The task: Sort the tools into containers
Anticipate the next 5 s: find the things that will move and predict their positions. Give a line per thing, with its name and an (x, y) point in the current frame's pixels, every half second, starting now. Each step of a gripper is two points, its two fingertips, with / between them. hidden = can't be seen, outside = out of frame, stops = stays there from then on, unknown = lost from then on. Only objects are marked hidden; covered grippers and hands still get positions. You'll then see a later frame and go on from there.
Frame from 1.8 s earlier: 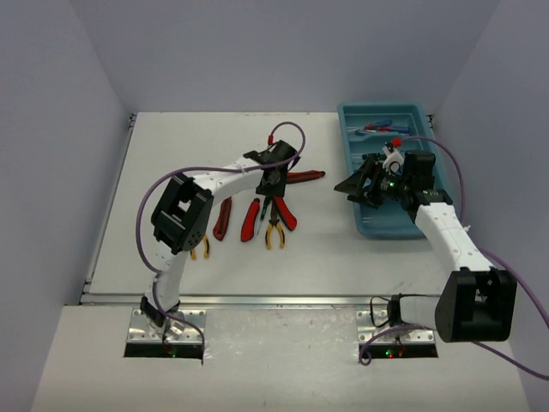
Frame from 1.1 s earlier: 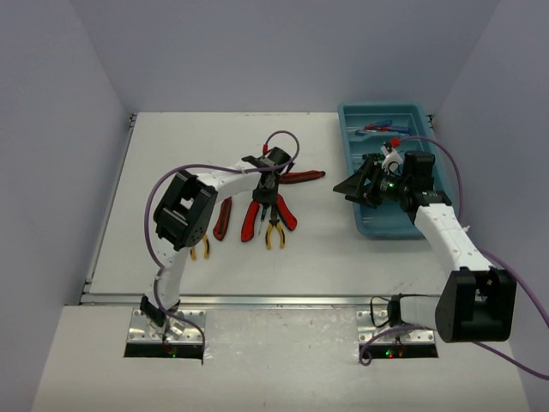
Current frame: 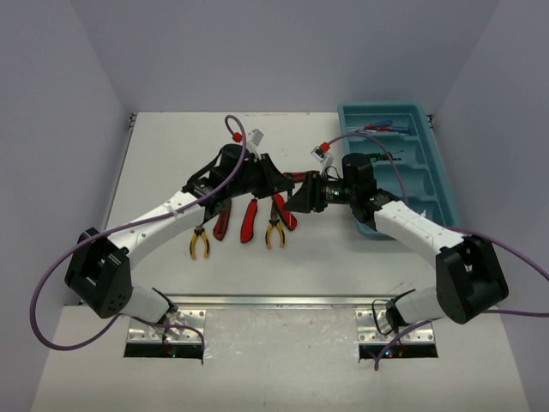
green and black screwdriver: (290, 192) (324, 182) (391, 141) (382, 157) hidden (380, 161) (380, 161) (380, 161) (380, 161) hidden (380, 161)
red and black utility knife: (301, 177) (301, 177) (301, 177) (301, 177) (301, 177) (301, 177) (301, 178) (314, 162) (375, 144) (383, 171) (384, 185)
robot's left gripper: (290, 185)/(292, 185) (264, 181)/(289, 173) (204, 182)/(235, 176) (197, 199)/(229, 198) (189, 204)/(223, 202) (189, 212)/(222, 211) (192, 211)/(225, 212) (193, 211)/(225, 212) (191, 210)/(224, 211) (195, 211)/(227, 212) (197, 212)/(229, 213)
robot's right gripper: (283, 207)/(288, 206) (301, 190)/(302, 191) (386, 141)/(386, 143) (390, 126)/(397, 151) (318, 110)/(344, 116) (282, 176)/(293, 154) (287, 183)/(289, 175) (287, 149)/(291, 142) (358, 108)/(366, 102) (360, 169)/(364, 161) (372, 187)/(375, 178)

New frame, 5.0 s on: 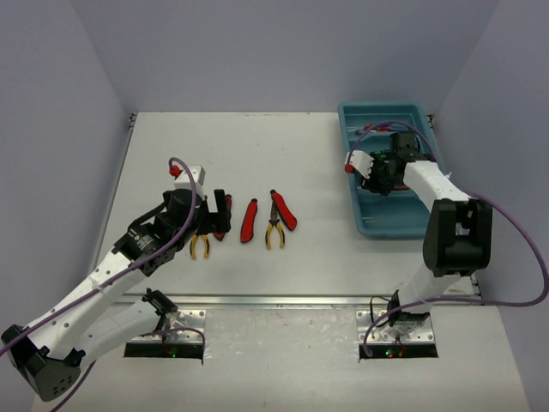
red utility knife: (284, 210) (284, 210) (284, 210) (284, 210) (290, 208) (298, 206) (337, 196) (412, 177) (403, 178) (392, 185) (392, 185)
robot's left gripper: (197, 212)/(229, 213) (197, 211)/(229, 213) (196, 211)/(228, 212) (192, 210)/(225, 211) (193, 210)/(225, 211) (193, 210)/(225, 211) (193, 210)/(225, 210) (192, 209)/(224, 210) (192, 210)/(225, 210) (197, 213)/(228, 209) (210, 205)/(229, 201)
robot's right gripper: (372, 189)/(374, 180) (371, 193)/(379, 167) (355, 116)/(386, 105) (284, 207)/(308, 198) (278, 215)/(291, 209) (283, 216)/(290, 213) (355, 161)/(363, 164) (407, 173)/(408, 181) (400, 166)/(400, 182) (380, 134)/(395, 159) (336, 206)/(354, 215)

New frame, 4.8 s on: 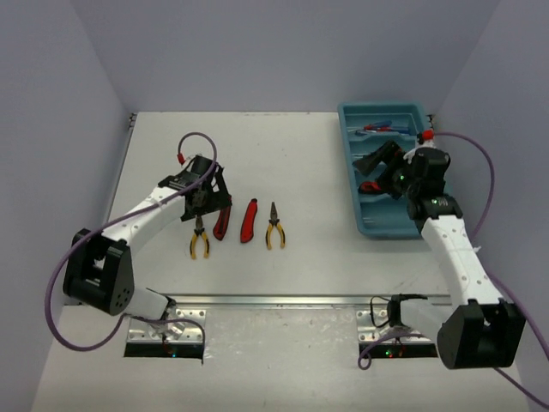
red and black utility knife: (222, 218) (221, 219) (222, 221) (244, 221) (294, 212) (352, 197) (407, 183) (401, 185) hidden hidden (397, 189)
red utility knife: (249, 221) (249, 221) (249, 221) (249, 221) (249, 221) (249, 221) (249, 221) (249, 221) (249, 221) (249, 219) (262, 213)
robot's left gripper: (197, 214)/(225, 207) (210, 212)/(228, 209) (218, 221)/(225, 220) (244, 214)/(251, 212) (278, 216)/(285, 215) (234, 196)/(265, 188) (208, 211)/(241, 205) (203, 213)/(236, 208) (226, 221)/(255, 221) (240, 225)/(252, 226) (246, 228)/(254, 228)
robot's right gripper: (355, 163)/(374, 179) (333, 208)/(349, 214) (328, 210)/(341, 213) (285, 241)/(294, 234) (271, 234)/(273, 233) (332, 197)/(336, 199) (398, 181)/(399, 185) (391, 168)/(393, 187) (365, 147)/(382, 167) (342, 202)/(360, 215) (299, 218)/(313, 222)

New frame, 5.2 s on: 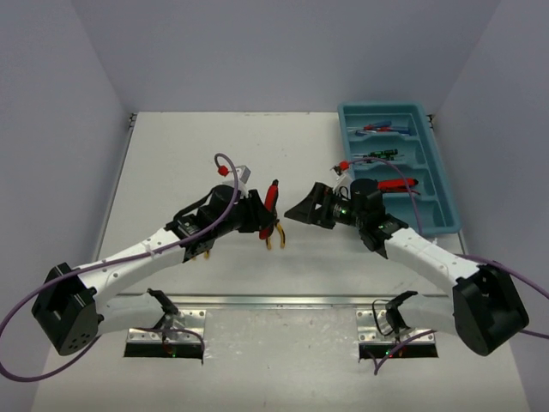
red utility knife: (269, 209) (276, 218) (341, 188) (398, 173) (399, 178) stops
yellow-handled pliers: (274, 227) (274, 227) (274, 227) (274, 227) (274, 227) (274, 227) (274, 227) (274, 226) (276, 234) (297, 235) (304, 238)
robot's left gripper: (265, 217)/(273, 217) (274, 224)/(281, 225) (225, 208)/(256, 209) (202, 218)/(235, 220) (202, 218)/(235, 220) (223, 229)/(254, 228) (253, 231)/(275, 233) (268, 235)/(269, 235) (267, 245)/(268, 245) (293, 242)/(293, 243) (298, 245)/(299, 245)
robot's right gripper: (286, 215)/(300, 219) (272, 211)/(273, 212) (342, 180)/(344, 182) (404, 170)/(405, 173) (401, 151)/(407, 174) (340, 164)/(366, 175) (345, 211)/(372, 219) (342, 211)/(369, 217) (321, 221)/(339, 224) (301, 237)/(312, 240) (298, 239)/(300, 240)

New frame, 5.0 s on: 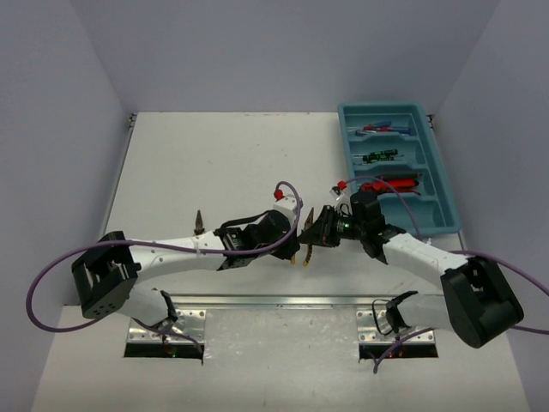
yellow-handled pliers: (305, 238) (359, 215) (399, 207) (399, 209) (394, 220) stops
yellow-handled pliers: (199, 236) (199, 236) (199, 236) (199, 236) (199, 236) (198, 236) (195, 235) (198, 234) (212, 229) (257, 215) (284, 215)
robot's left gripper: (298, 245)/(299, 245) (259, 220)/(290, 226) (199, 220)/(231, 214) (199, 221)/(231, 216) (186, 221)/(216, 212) (178, 250)/(203, 238) (186, 251)/(200, 242) (205, 244)/(209, 243) (221, 240)/(222, 240) (261, 224)/(262, 224) (285, 225)/(286, 225)
robot's right gripper: (298, 239)/(300, 240) (349, 211)/(350, 213) (400, 205)/(400, 207) (399, 200)/(404, 222) (398, 186)/(407, 215) (377, 171)/(392, 189) (371, 173)/(385, 189) (371, 173)/(384, 188) (366, 173)/(376, 185) (320, 196)/(331, 202) (293, 212)/(306, 218)

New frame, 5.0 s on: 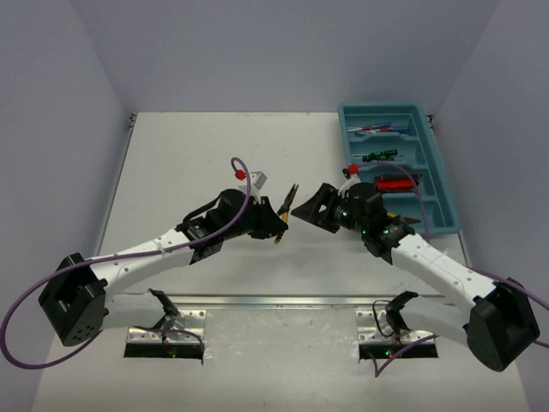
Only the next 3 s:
yellow-handled pliers: (284, 215) (292, 224) (324, 210) (402, 203) (397, 215) (394, 219) (393, 220)
robot's left gripper: (285, 225)/(286, 225) (293, 230)/(294, 231) (274, 212)/(299, 217) (214, 211)/(247, 212) (201, 217)/(235, 220) (186, 213)/(220, 209) (143, 203)/(177, 189)
robot's right gripper: (293, 212)/(306, 218) (290, 208)/(295, 211) (313, 200)/(314, 200) (412, 194)/(412, 195) (411, 201)/(413, 207) (417, 167)/(431, 194) (392, 182)/(426, 186)

